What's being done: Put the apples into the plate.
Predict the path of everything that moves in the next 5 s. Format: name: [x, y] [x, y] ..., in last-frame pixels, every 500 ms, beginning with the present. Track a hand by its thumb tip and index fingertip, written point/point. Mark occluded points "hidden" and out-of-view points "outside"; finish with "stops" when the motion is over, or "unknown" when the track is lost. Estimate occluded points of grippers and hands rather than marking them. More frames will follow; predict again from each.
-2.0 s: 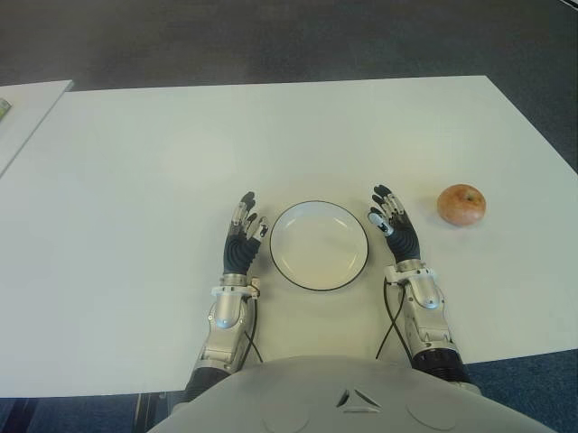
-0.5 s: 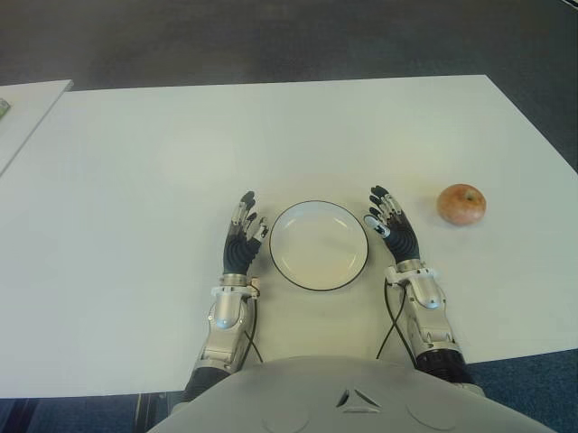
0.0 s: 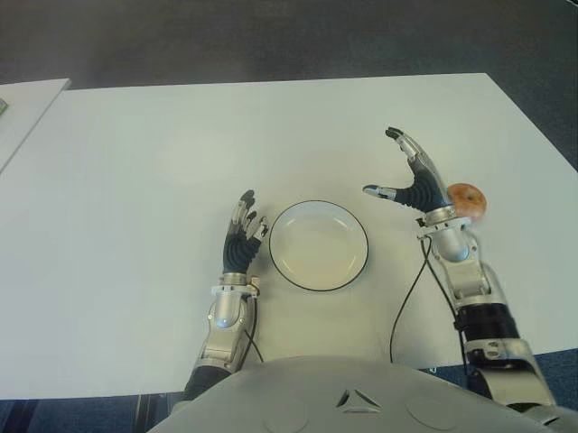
right robot hand: [363, 189]/[387, 131] [370, 187]/[365, 121] [384, 177]/[377, 113] [400, 175]/[399, 120] [411, 180]/[410, 130] [417, 186]/[417, 140] [421, 193]/[422, 148] [424, 199]/[426, 156] [427, 205]/[430, 163] [420, 210]/[424, 169] [411, 205]/[419, 163]

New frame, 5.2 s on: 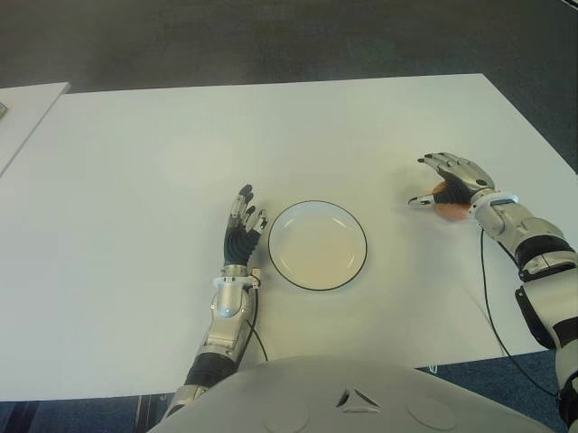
red-yellow apple: [455, 200] [455, 200] [455, 200] [462, 201] [467, 202] stops
right robot hand: [408, 202]/[417, 160] [407, 199]/[419, 157] [406, 198]/[421, 157] [414, 201]/[431, 161] [420, 204]/[438, 165] [422, 205]/[440, 165] [425, 206]/[442, 166] [425, 208]/[442, 172] [424, 211]/[442, 182] [426, 211]/[444, 187] [426, 209]/[445, 187]

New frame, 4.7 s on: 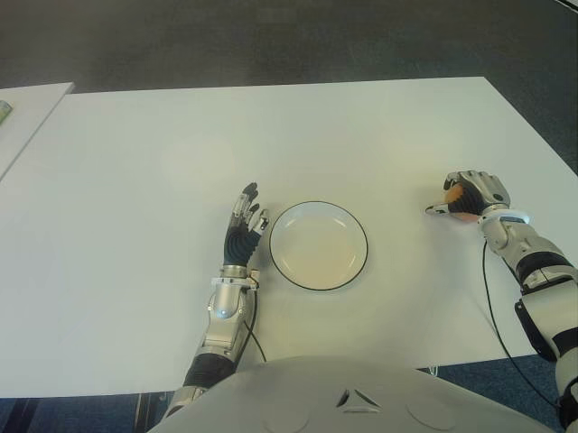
red-yellow apple: [468, 201] [470, 201] [472, 201] [474, 200] [468, 180] [454, 150] [415, 154] [376, 168] [343, 189] [327, 211] [324, 226]
left robot hand: [266, 210]/[252, 186] [265, 209]/[250, 186] [264, 210]/[249, 186] [264, 210]/[249, 186] [262, 210]/[247, 186] [259, 210]/[244, 187] [259, 210]/[244, 187] [256, 213]/[241, 189] stops
right robot hand: [425, 210]/[444, 187] [426, 208]/[446, 187] [429, 207]/[449, 186] [431, 205]/[451, 185] [424, 188]/[444, 164] [411, 162]/[429, 133] [377, 176]/[387, 142] [343, 196]/[347, 160] [315, 222]/[312, 184] [304, 248]/[295, 210] [304, 264]/[293, 225]

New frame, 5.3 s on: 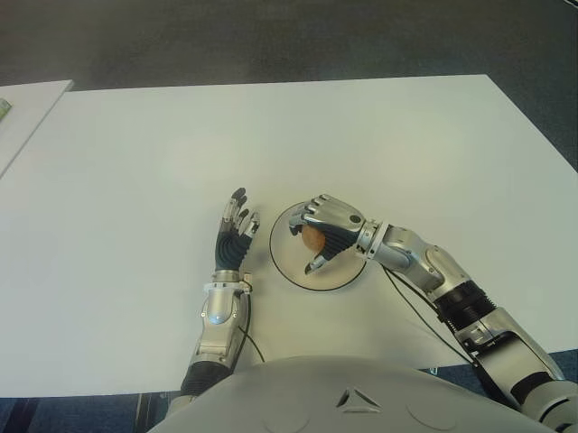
red-yellow apple: [325, 235] [328, 237] [329, 238] [335, 241] stops
right robot hand: [305, 272]/[294, 233] [310, 277]/[295, 236] [309, 276]/[289, 231] [310, 280]/[281, 224] [309, 279]/[280, 223] [308, 277]/[280, 223] [307, 275]/[279, 222] [307, 275]/[279, 221] [306, 274]/[278, 220] [306, 253]/[282, 202] [319, 176]/[310, 141]

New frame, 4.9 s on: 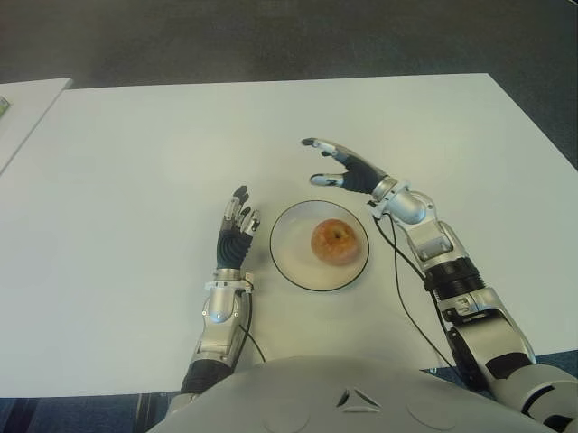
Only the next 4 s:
left robot hand: [257, 211]/[240, 189] [256, 212]/[240, 190] [254, 216]/[238, 194] [249, 233]/[231, 209] [246, 245]/[228, 219] [246, 247]/[226, 223] [247, 249]/[226, 224] [253, 253]/[233, 222] [251, 240]/[233, 215]
right robot hand: [310, 180]/[302, 142] [357, 161]/[346, 137] [393, 152]/[381, 137] [383, 178]/[381, 158] [375, 196]/[380, 172] [371, 203]/[375, 177] [372, 210]/[374, 182] [375, 212]/[380, 185] [382, 213]/[390, 189]

